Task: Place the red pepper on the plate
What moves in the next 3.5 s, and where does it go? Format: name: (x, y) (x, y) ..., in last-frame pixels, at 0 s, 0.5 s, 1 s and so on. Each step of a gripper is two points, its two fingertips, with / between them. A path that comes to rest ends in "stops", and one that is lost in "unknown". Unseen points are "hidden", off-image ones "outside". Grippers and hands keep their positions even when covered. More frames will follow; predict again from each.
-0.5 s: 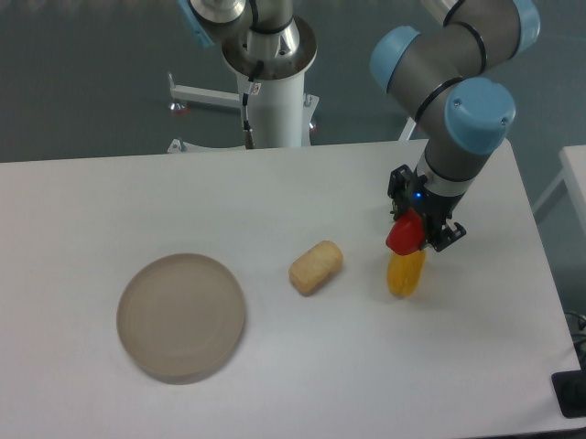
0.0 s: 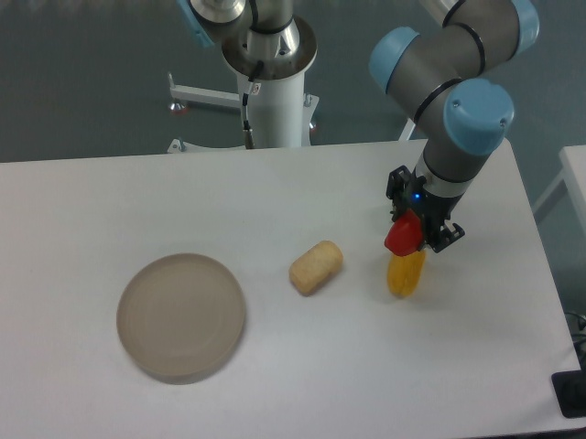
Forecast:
red pepper: (404, 234) (327, 262) (250, 290) (213, 301) (187, 307) (167, 312) stops
gripper: (415, 236)/(408, 228) (371, 251)/(364, 242) (268, 289)/(261, 281) (193, 309)/(185, 299) (194, 329)/(166, 289) (259, 326)/(221, 289) (393, 296)/(348, 261) (425, 264)/(392, 224)

